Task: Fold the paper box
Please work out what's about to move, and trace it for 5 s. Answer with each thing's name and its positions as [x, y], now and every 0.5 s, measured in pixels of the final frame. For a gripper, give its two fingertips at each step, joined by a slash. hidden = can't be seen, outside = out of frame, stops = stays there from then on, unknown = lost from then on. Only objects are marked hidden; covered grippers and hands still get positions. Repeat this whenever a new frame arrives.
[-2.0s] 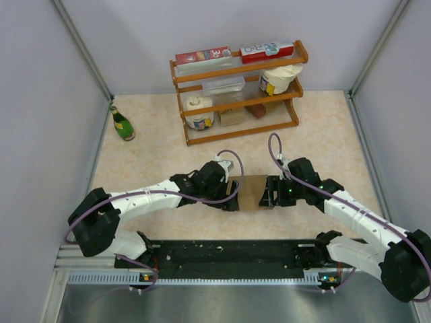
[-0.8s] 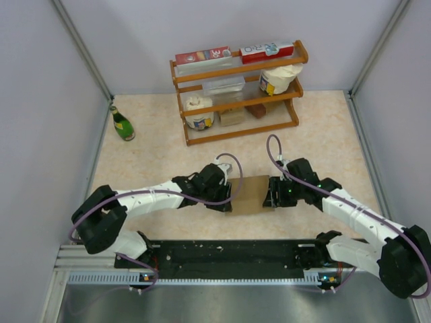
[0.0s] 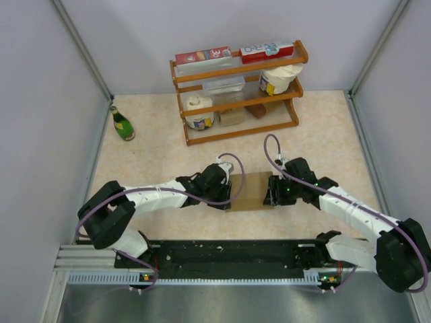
robot's left gripper: [225, 205]/[230, 206] [225, 204]/[230, 205] [223, 202]/[231, 205] [219, 187]/[230, 188] [217, 182]/[217, 182] [220, 187]/[220, 187] [220, 185]/[220, 185] [210, 179]/[213, 179] [212, 191]/[220, 194] [218, 193]/[226, 196] [214, 191]/[226, 194]
robot's right gripper: [264, 203]/[273, 202] [263, 194]/[276, 192] [264, 185]/[280, 183] [268, 186]/[284, 187] [284, 182]/[284, 182] [274, 181]/[274, 181] [270, 187]/[270, 187] [277, 185]/[286, 186] [264, 195]/[280, 196] [259, 196]/[272, 198] [257, 197]/[272, 199]

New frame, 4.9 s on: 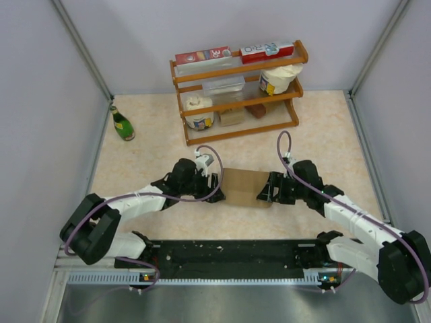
robot's left gripper: [214, 194]/[225, 197] [215, 191]/[227, 195] [218, 193]/[229, 197] [220, 194]/[228, 197] [221, 195]/[228, 197] [222, 194]/[229, 196] [223, 193]/[230, 195] [224, 193]/[230, 195] [224, 193]/[230, 195] stops
robot's right gripper: [257, 197]/[272, 199] [257, 198]/[271, 200] [255, 199]/[268, 200] [256, 199]/[267, 200] [256, 199]/[267, 201] [257, 200]/[267, 202] [257, 200]/[270, 201] [264, 185]/[275, 186] [267, 179]/[276, 180] [267, 176]/[274, 177] [266, 175]/[273, 176]

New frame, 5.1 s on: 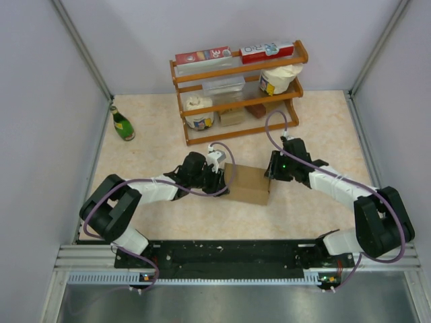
brown cardboard box: [246, 184] [246, 182] [245, 182] [244, 181] [243, 179] [243, 178] stops
robot's left gripper: [224, 188]/[228, 191] [221, 186]/[228, 190] [216, 187]/[224, 191] [211, 186]/[219, 190] [210, 186]/[218, 189] [213, 184]/[220, 186] [216, 181]/[223, 183] [216, 181]/[222, 183] [208, 183]/[215, 184] [205, 176]/[212, 177] [212, 148]/[212, 148]
robot's right gripper: [266, 174]/[273, 176] [265, 173]/[272, 175] [265, 174]/[272, 175] [264, 174]/[271, 175] [264, 174]/[271, 175] [265, 174]/[272, 175] [265, 173]/[272, 175] [265, 173]/[272, 175] [267, 169]/[278, 170] [268, 166]/[279, 167] [280, 172]/[285, 173]

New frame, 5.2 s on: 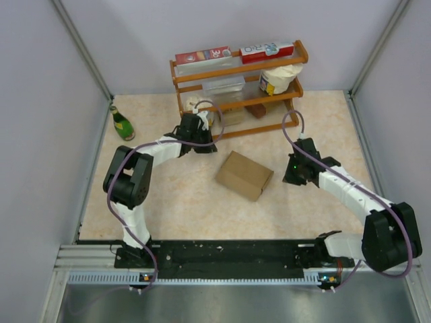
robot's left gripper: [216, 150]/[216, 150] [223, 159]/[223, 159] [222, 168]/[222, 168] [224, 173]/[224, 173] [223, 184]/[223, 184] [222, 188]/[222, 188] [213, 177]/[213, 177] [234, 134]/[234, 134] [240, 149]/[240, 149] [241, 155]/[241, 155] [241, 159]/[241, 159]
robot's right gripper: [285, 180]/[286, 180] [277, 185]/[278, 185] [273, 183]/[274, 184] [272, 180]/[273, 181] [272, 177]/[274, 177] [277, 173]/[281, 173] [282, 169]/[287, 170] [278, 166]/[278, 166] [253, 190]/[253, 189] [245, 191]/[245, 191] [245, 191]/[245, 191]

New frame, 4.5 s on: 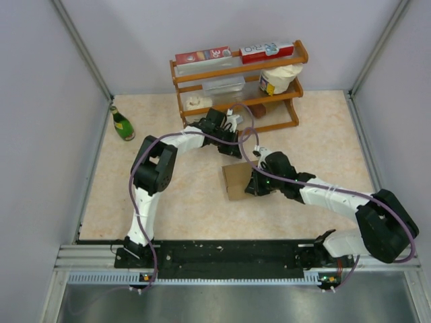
brown cardboard box: [249, 179] [249, 179] [249, 179] [249, 180] [248, 179] [247, 179] [245, 180] [244, 181] [244, 183] stops
robot's left gripper: [241, 156]/[241, 156] [241, 159]/[241, 159] [242, 162]/[242, 162] [242, 167]/[242, 167] [243, 168]/[243, 168] [237, 174]/[237, 174] [223, 186]/[223, 186] [227, 193]/[227, 193] [229, 194]/[229, 194] [233, 204]/[233, 204] [219, 190]/[219, 190]
robot's right gripper: [245, 190]/[245, 190] [245, 191]/[245, 191] [248, 192]/[248, 192] [248, 191]/[248, 191] [248, 190]/[248, 190] [253, 191]/[253, 191] [263, 191]/[263, 191] [266, 204]/[266, 204] [257, 200]/[257, 200] [258, 202]/[258, 202] [272, 196]/[272, 196]

